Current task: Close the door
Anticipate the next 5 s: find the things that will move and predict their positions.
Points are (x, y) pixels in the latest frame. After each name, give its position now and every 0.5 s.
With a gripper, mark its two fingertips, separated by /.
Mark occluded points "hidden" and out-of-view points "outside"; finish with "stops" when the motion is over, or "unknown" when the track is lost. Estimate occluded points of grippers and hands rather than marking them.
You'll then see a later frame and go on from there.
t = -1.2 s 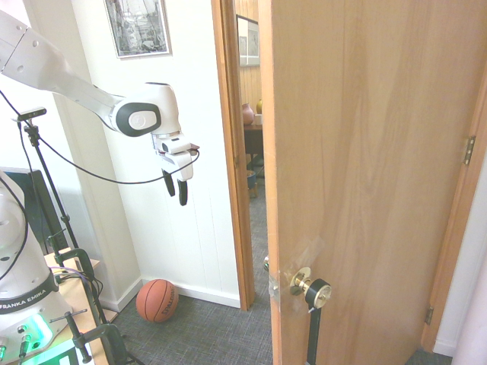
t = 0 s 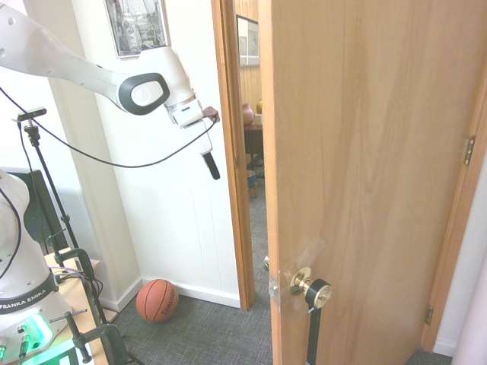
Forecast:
gripper: (218, 178)/(212, 168) (227, 182)/(229, 168) (223, 197)/(235, 178) (224, 225)/(245, 200) (193, 260)/(226, 228) (237, 283)/(267, 243) (317, 256)/(328, 224) (313, 248)/(322, 217) (313, 248)/(322, 217) (313, 248)/(322, 217) (300, 234)/(307, 208)

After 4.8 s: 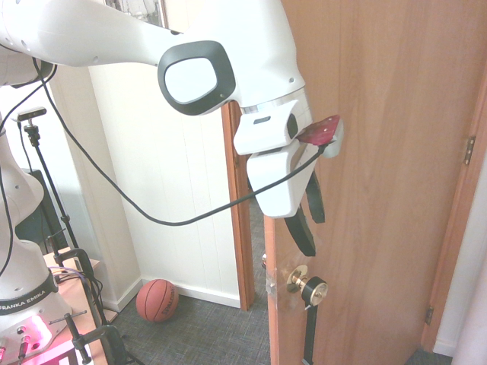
wooden door: (361, 176) (348, 172) (340, 169) (341, 166) (341, 165) (341, 165) (341, 165) (341, 165) (345, 161) (350, 158) (352, 157)
gripper: (310, 250)/(320, 219) (260, 175)/(259, 162) (195, 138)/(192, 130) (210, 155)/(197, 149) (224, 153)/(208, 148) (236, 160)/(221, 154) (236, 147)/(224, 139) (237, 132)/(233, 127) (250, 124)/(250, 124) (244, 115)/(244, 115) (244, 115)/(244, 115)

